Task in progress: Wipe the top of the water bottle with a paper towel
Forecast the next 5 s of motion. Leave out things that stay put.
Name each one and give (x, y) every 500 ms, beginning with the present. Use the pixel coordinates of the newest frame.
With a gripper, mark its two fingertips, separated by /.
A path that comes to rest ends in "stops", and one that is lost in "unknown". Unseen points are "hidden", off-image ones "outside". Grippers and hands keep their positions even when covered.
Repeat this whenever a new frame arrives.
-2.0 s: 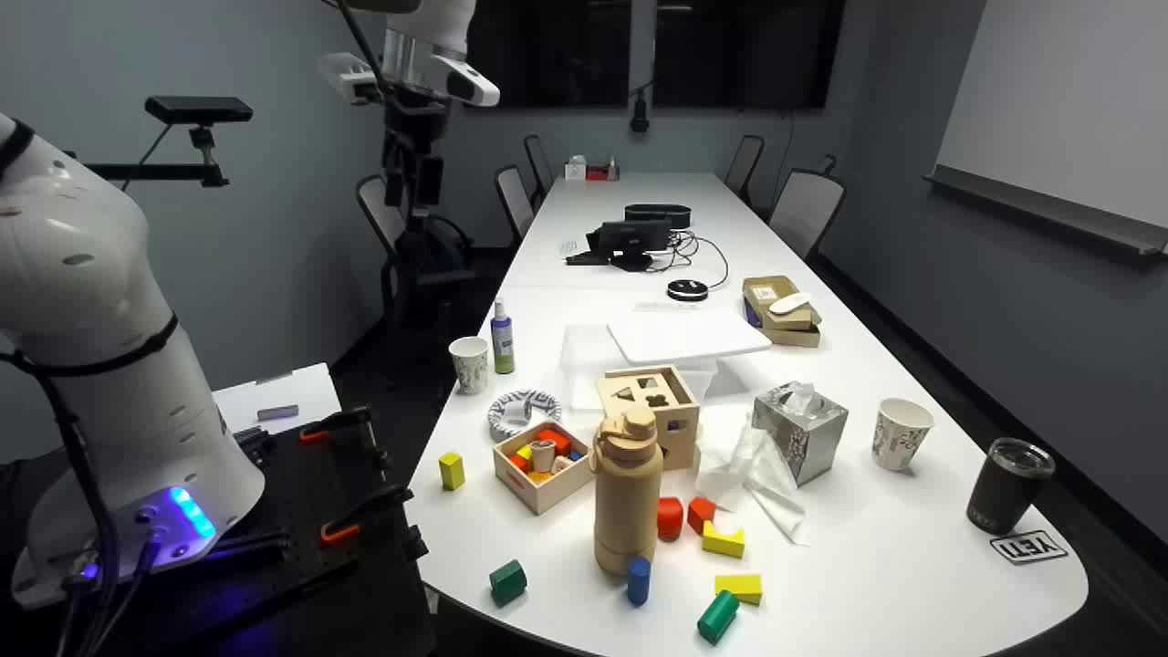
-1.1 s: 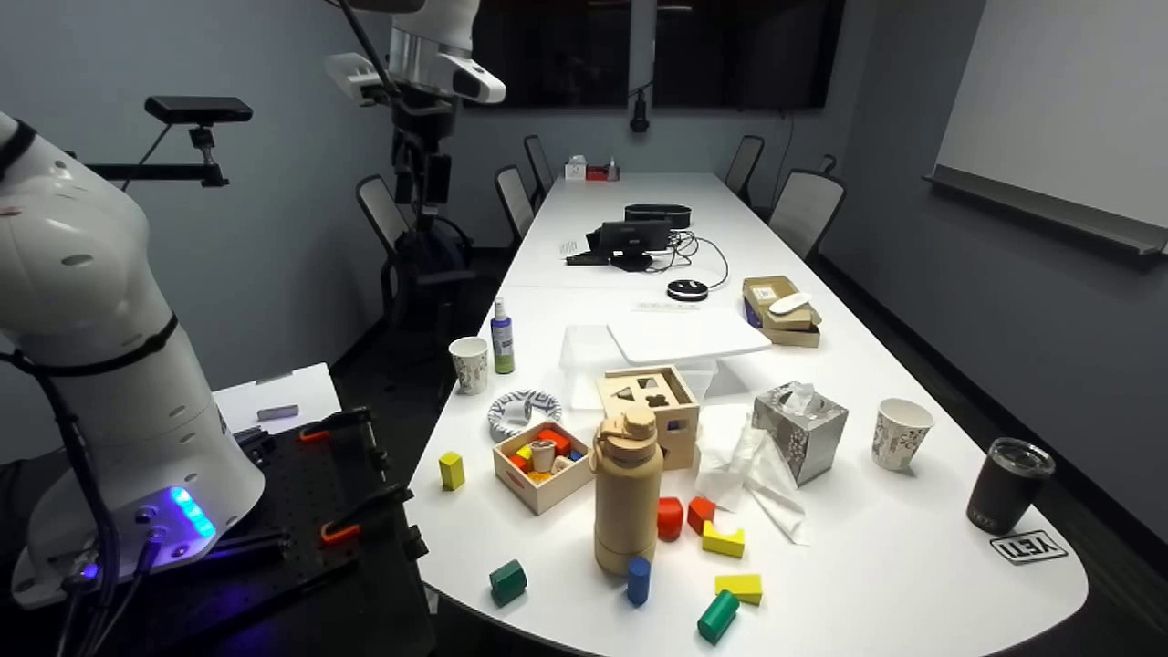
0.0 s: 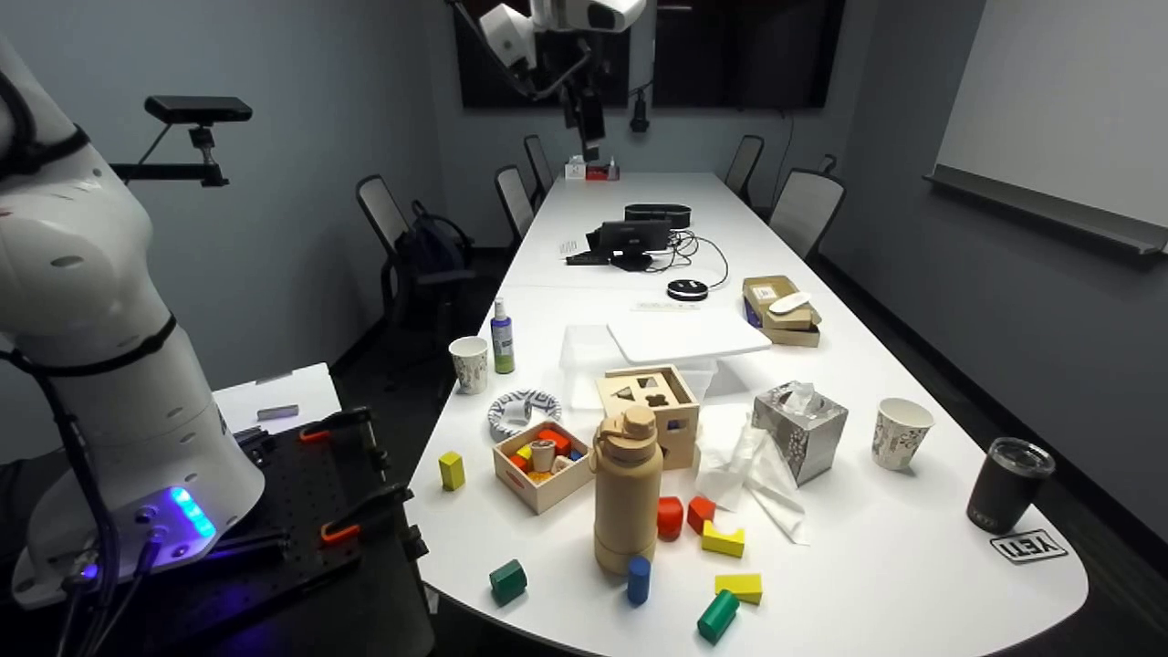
white paper towel: (728, 471) (728, 471) (728, 471) (728, 471) (728, 471) (728, 471) (728, 471) (727, 470) (723, 469) (721, 463) (729, 436)
gripper: (592, 159)/(574, 128) (686, 172)/(671, 138) (738, 249)/(728, 213) (754, 322)/(749, 285) (745, 388)/(741, 353) (733, 425)/(731, 390) (731, 453)/(734, 416) (716, 471)/(721, 436) (720, 459)/(722, 444) (722, 451)/(722, 450) (740, 413)/(740, 412)

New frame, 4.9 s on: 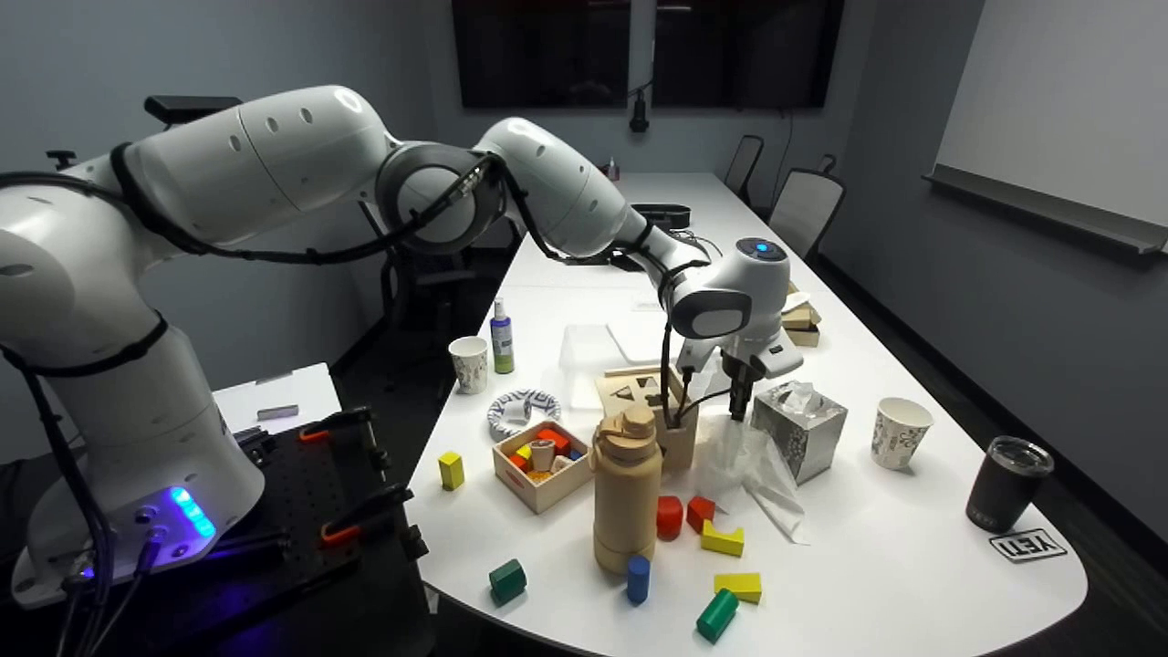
white paper towel: (728, 443) (734, 385) (732, 325) (692, 321) (661, 339) (644, 387) (627, 436) (622, 437) (621, 421) (629, 420) (633, 440)
gripper: (738, 421)/(738, 421) (748, 353)/(748, 353) (741, 291)/(741, 291) (715, 264)/(715, 264) (637, 310)/(637, 310) (559, 411)/(560, 411) (609, 410)/(609, 409) (646, 390)/(647, 390) (647, 390)/(648, 389) (633, 381)/(633, 381) (620, 427)/(621, 427)

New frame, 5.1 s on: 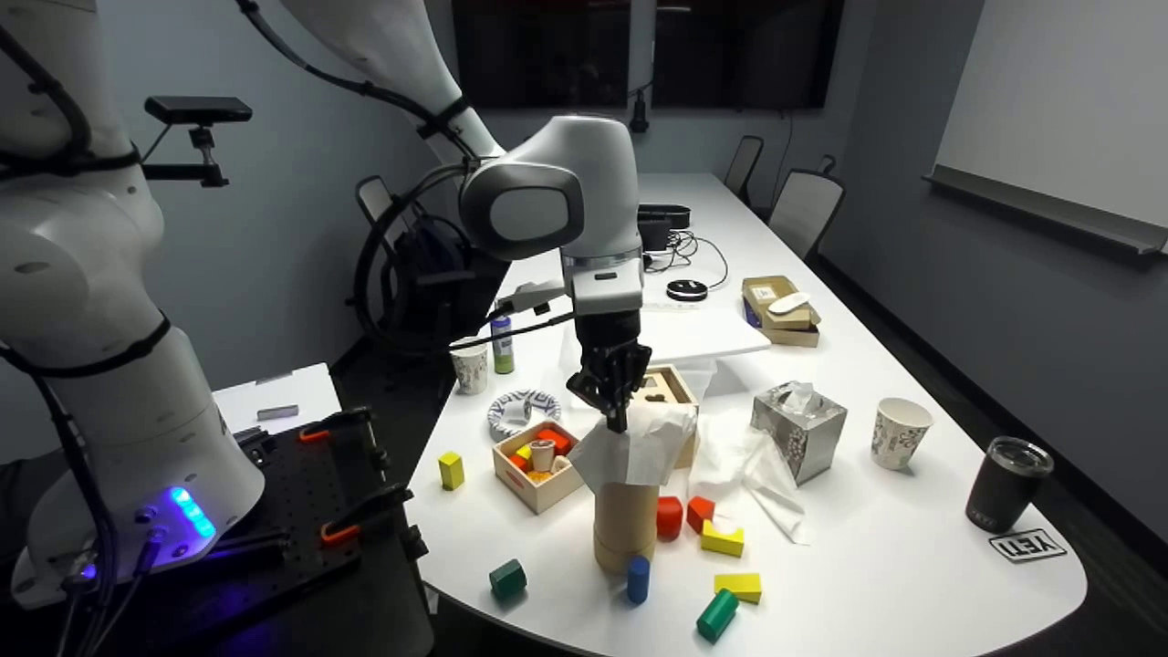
white paper towel: (633, 447) (638, 449) (672, 441) (658, 431) (638, 418) (623, 421) (618, 430) (636, 426) (668, 389) (694, 353) (717, 369)
gripper: (619, 429)/(620, 428) (645, 411)/(646, 411) (681, 392)/(681, 392) (659, 387)/(660, 386) (637, 374)/(637, 373) (607, 383)/(608, 383) (610, 388)/(611, 388) (637, 382)/(638, 382) (669, 348)/(669, 347) (698, 290)/(699, 289) (723, 333)/(723, 333)

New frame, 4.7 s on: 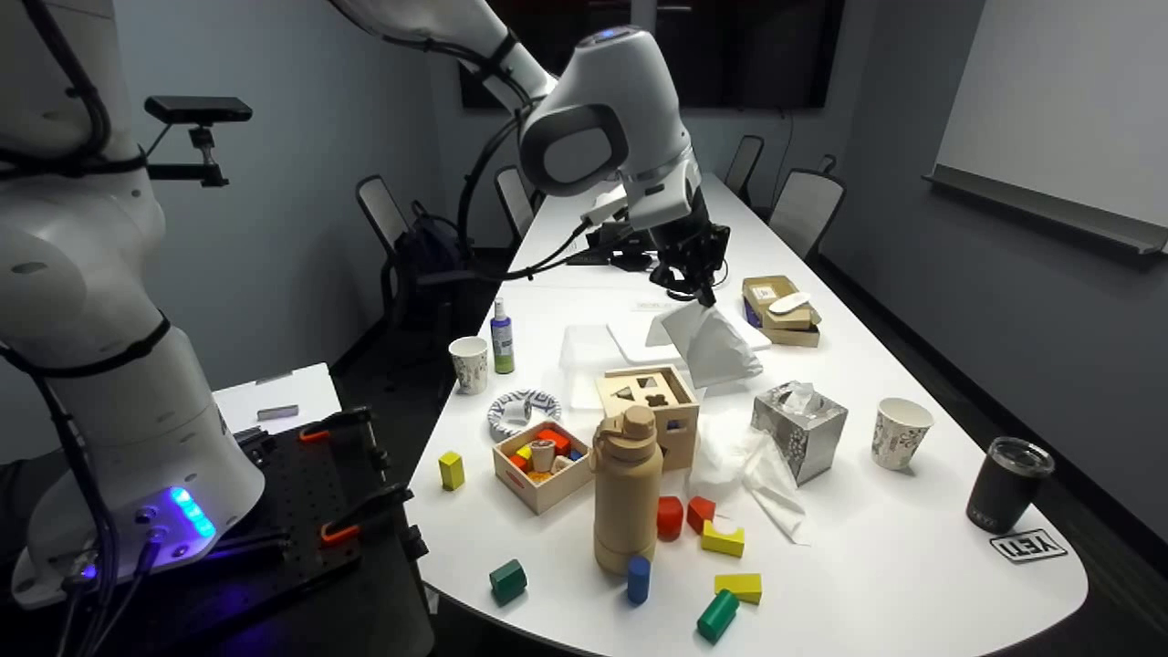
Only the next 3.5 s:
white paper towel: (706, 343) (726, 392) (743, 436) (743, 452) (744, 468) (745, 478) stops
gripper: (709, 303)/(710, 302) (734, 359)/(735, 358) (746, 402)/(746, 401) (749, 426)/(750, 425) (750, 445)/(750, 444) (748, 459)/(760, 445) (731, 402)/(760, 369) (692, 333)/(721, 300)

